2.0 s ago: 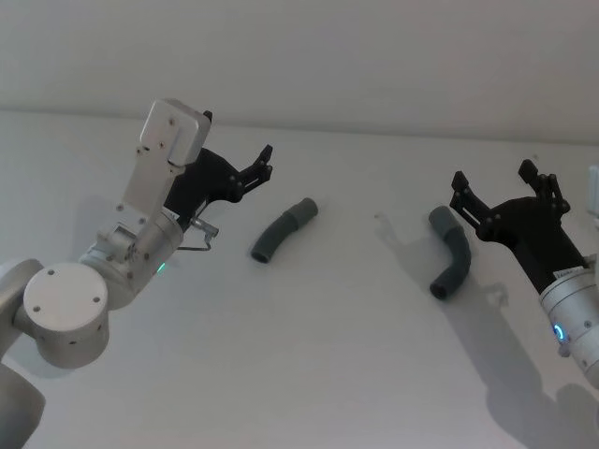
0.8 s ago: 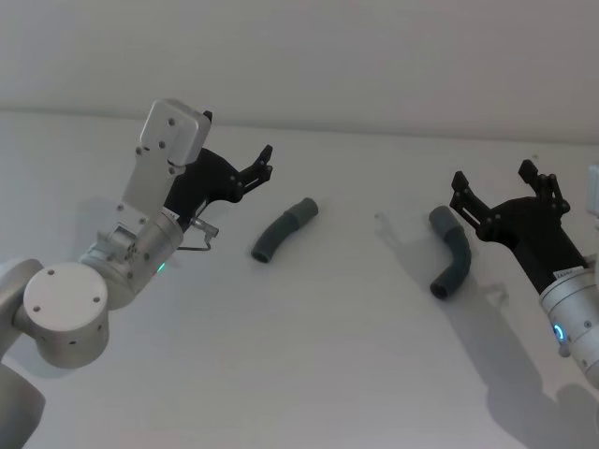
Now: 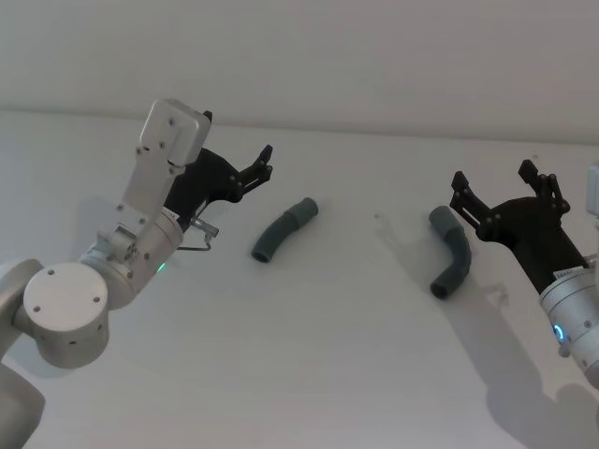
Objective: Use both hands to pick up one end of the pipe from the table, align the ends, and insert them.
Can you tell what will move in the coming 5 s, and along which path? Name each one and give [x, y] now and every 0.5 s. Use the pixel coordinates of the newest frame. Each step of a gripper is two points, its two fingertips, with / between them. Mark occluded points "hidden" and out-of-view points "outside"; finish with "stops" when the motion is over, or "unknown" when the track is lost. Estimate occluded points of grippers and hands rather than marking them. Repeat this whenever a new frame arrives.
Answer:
robot's left gripper: [211, 115]/[269, 150] [212, 114]/[269, 149] [227, 120]/[279, 154] [252, 139]/[298, 173] [254, 169]/[298, 202] [259, 197]/[301, 231] [263, 201]/[304, 236] [263, 201]/[303, 235] [263, 202]/[303, 235] [267, 205]/[299, 232] [275, 212]/[290, 224]
robot's right gripper: [457, 174]/[523, 161] [456, 175]/[522, 162] [446, 178]/[511, 167] [424, 190]/[487, 175] [429, 197]/[491, 183] [428, 213]/[488, 200] [421, 228]/[480, 216] [418, 237]/[475, 225] [418, 239]/[474, 228] [424, 237]/[466, 229] [437, 235]/[455, 232]

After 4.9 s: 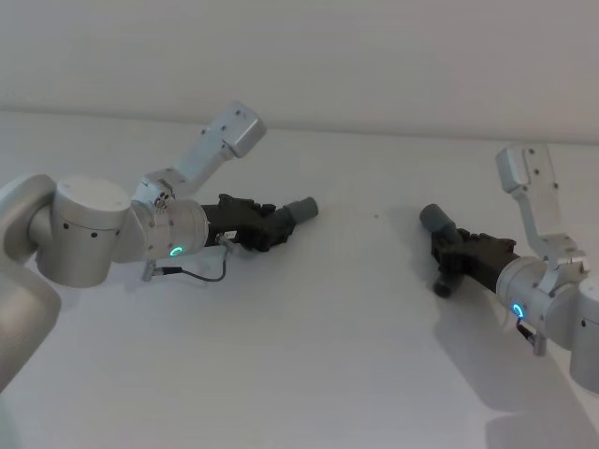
gray hose with white connector: [285, 219] [284, 218] [281, 207] [282, 187] [286, 165] [294, 149] [304, 137] [319, 124] [327, 120] [332, 116] [345, 107]
gray corrugated hose: [448, 248] [448, 247] [453, 236] [463, 215] [474, 191] [478, 174] [473, 165] [461, 161] [457, 162] [454, 163] [453, 159]
robot's left gripper: [273, 211]/[292, 226] [276, 213]/[288, 223] [273, 203]/[285, 214] [274, 177]/[285, 192] [281, 153]/[289, 172] [290, 134]/[294, 156] [299, 126]/[301, 148] [315, 112]/[317, 134] [322, 107]/[324, 129] [325, 104]/[326, 126] [338, 93]/[336, 115]
robot's right gripper: [435, 235]/[456, 232] [439, 235]/[453, 233] [444, 224]/[456, 222] [454, 200]/[466, 196] [463, 177]/[475, 170] [471, 160]/[483, 151] [466, 152]/[478, 142] [443, 154]/[455, 144] [437, 155]/[448, 144] [435, 156]/[446, 145] [431, 157]/[442, 145]

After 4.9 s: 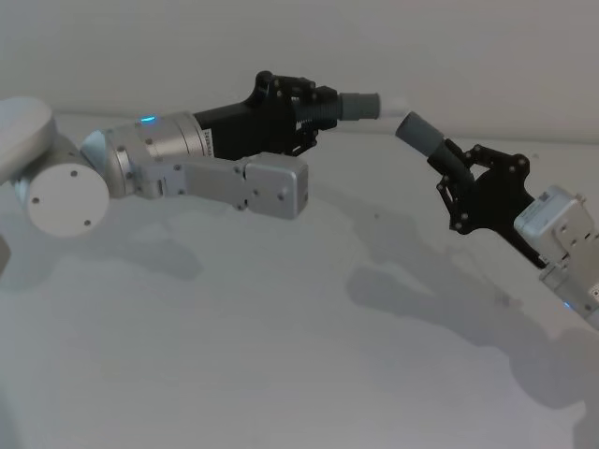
gray hose with white connector: [341, 109] [360, 98] [365, 101] stops
gray corrugated hose: [452, 162] [458, 150] [514, 115] [540, 104] [521, 130] [514, 135] [511, 133] [507, 132] [500, 128] [493, 124] [492, 125]
robot's left gripper: [335, 95]/[334, 118] [353, 86]/[348, 107] [359, 87]/[353, 108] stops
robot's right gripper: [432, 156]/[443, 144] [438, 147]/[447, 133] [492, 101]/[502, 87] [538, 94]/[548, 80] [506, 130]/[516, 115] [475, 144]/[483, 129] [477, 135]/[485, 119] [488, 134]/[496, 119] [480, 143]/[488, 128] [474, 125]/[482, 109] [470, 127]/[477, 112]

